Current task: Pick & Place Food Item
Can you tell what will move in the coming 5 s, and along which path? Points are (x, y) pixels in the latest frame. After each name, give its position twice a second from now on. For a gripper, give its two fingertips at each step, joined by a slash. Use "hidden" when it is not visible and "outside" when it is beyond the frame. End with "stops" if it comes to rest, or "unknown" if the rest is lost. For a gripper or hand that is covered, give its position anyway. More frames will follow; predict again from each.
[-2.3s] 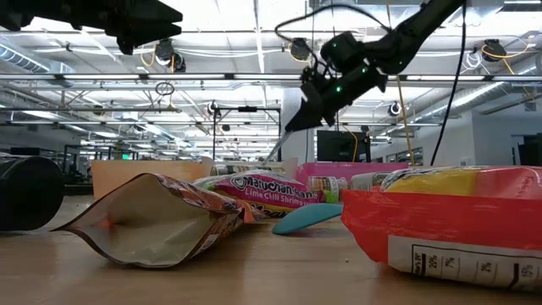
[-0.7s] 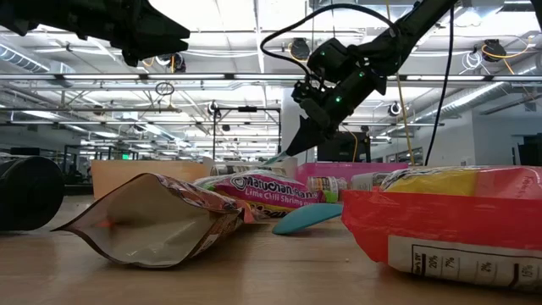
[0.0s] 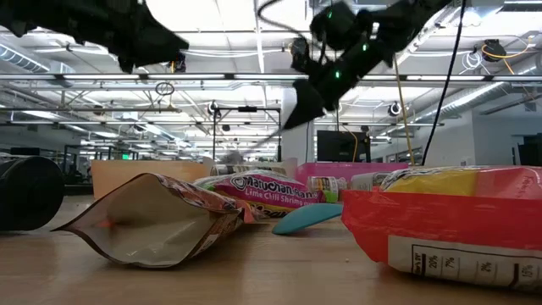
silver spoon: (254, 146) (257, 130) (252, 147) (253, 158) (258, 163) (259, 167) (260, 168) (263, 167) stops
robot's left gripper: (188, 60)/(191, 50) (194, 75)/(201, 68) stops
robot's right gripper: (288, 127)/(289, 127) (292, 111)/(293, 109) (278, 127)/(279, 125) (273, 142)/(273, 140) (277, 152)/(277, 148) (278, 159)/(275, 150) (279, 165)/(274, 145) (279, 155)/(274, 135) (279, 160)/(274, 142) (278, 165)/(273, 148) (272, 135)/(269, 118)

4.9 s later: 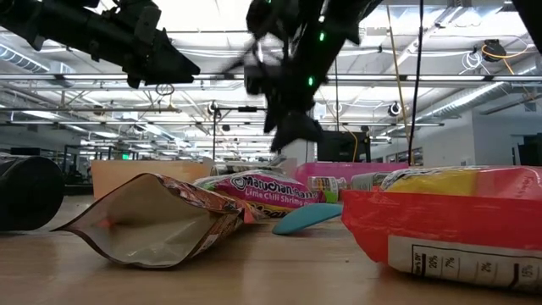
robot's left gripper: (196, 79)/(202, 71) (192, 52)/(194, 41) (176, 18)/(172, 4) (168, 84)/(166, 73) (165, 150)/(170, 143) (175, 162)/(183, 155) (184, 159)/(193, 152) (188, 173)/(197, 167) (189, 173)/(198, 166) (193, 169)/(201, 162) (202, 183)/(211, 177)
robot's right gripper: (274, 150)/(270, 133) (290, 70)/(290, 66) (325, 47)/(322, 50) (347, 34)/(338, 45) (347, 35)/(338, 46) (347, 36)/(338, 47) (347, 37)/(338, 48) (347, 41)/(338, 50) (347, 41)/(338, 51) (346, 44)/(338, 53) (346, 47)/(338, 56)

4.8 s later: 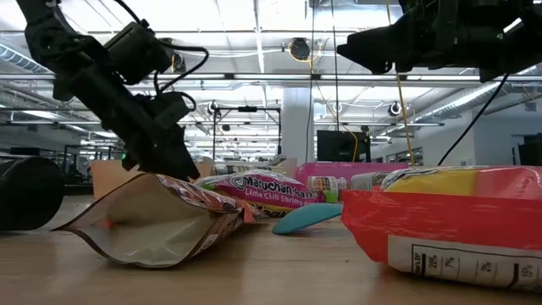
robot's left gripper: (191, 183)/(201, 177) (205, 195)/(215, 193) (207, 191)/(217, 189) (207, 180)/(217, 180) (201, 185)/(212, 186) (201, 189)/(212, 190) (199, 196)/(208, 197) (206, 195)/(207, 195) (204, 185)/(204, 185) (206, 133)/(206, 133) (226, 88)/(226, 88)
robot's right gripper: (346, 45)/(338, 54) (347, 49)/(338, 58) (347, 55)/(338, 63) (347, 57)/(338, 65) stops

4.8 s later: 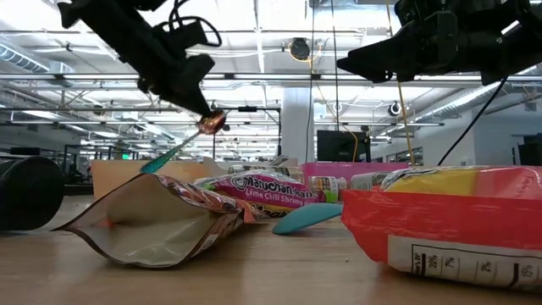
iridescent spoon with teal handle: (184, 143) (225, 80) (252, 42) (269, 47) (272, 37) (274, 34) (274, 36) (274, 39) (273, 42) (273, 46) (275, 47)
robot's left gripper: (213, 113)/(213, 113) (240, 41)/(240, 41) (259, 4)/(259, 4) (274, 2)/(274, 2) outside outside outside outside outside outside outside
robot's right gripper: (347, 60)/(338, 68) (348, 54)/(338, 63) (323, 46)/(312, 65) (274, 45)/(267, 68) (271, 48)/(265, 67) (268, 59)/(267, 65) (267, 68)/(267, 68) (267, 72)/(267, 72) (267, 74)/(267, 74) (267, 77)/(267, 77) (276, 84)/(276, 84)

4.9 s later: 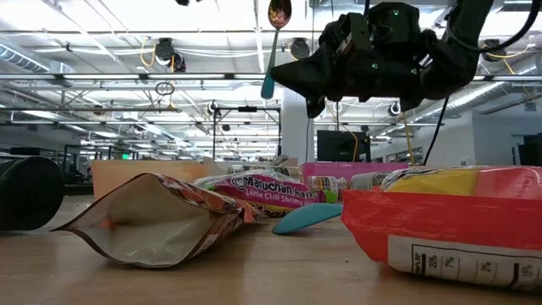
iridescent spoon with teal handle: (275, 47) (273, 44) (268, 47) (262, 54) (263, 58) (263, 58) (261, 58) (254, 49) (266, 40) (285, 33) (291, 27)
robot's left gripper: outside (188, 0)/outside (204, 21)/(210, 12) (242, 26)/(244, 13) (248, 32)/(251, 22) (250, 27)/(250, 27) (248, 30)/(248, 30) (240, 13)/(240, 13) outside outside outside
robot's right gripper: (272, 79)/(272, 79) (287, 80)/(287, 80) (275, 90)/(275, 90) (276, 91)/(276, 91) (279, 93)/(279, 93) (279, 93)/(279, 93) (281, 89)/(278, 94) (282, 100)/(279, 108) (307, 61)/(302, 75) (307, 61)/(304, 74) (307, 59)/(305, 70)

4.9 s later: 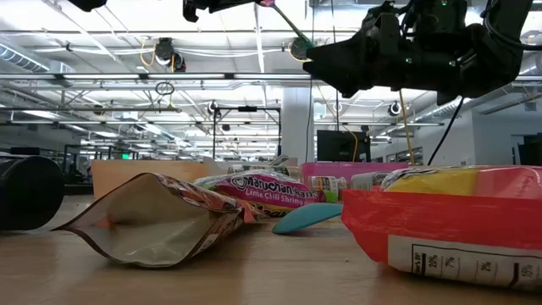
iridescent spoon with teal handle: (291, 25) (290, 32) (285, 44) (272, 68) (260, 74) (252, 110) (256, 138) (257, 157) (256, 158) (253, 162) (252, 164)
robot's left gripper: outside (265, 2)/(265, 1) (262, 7)/(267, 3) outside outside (161, 27)/(171, 23) (157, 40)/(165, 38) (157, 71)/(167, 75) (180, 86)/(188, 87) (183, 90)/(191, 91) (184, 97)/(192, 99)
robot's right gripper: (307, 59)/(304, 70) (307, 61)/(306, 63) (305, 68)/(305, 68) (301, 92)/(301, 92) (290, 78)/(290, 78) (274, 113)/(274, 113) (285, 141)/(285, 141) (281, 157)/(281, 157) (278, 159)/(278, 159) (278, 162)/(278, 162) (274, 161)/(274, 161)

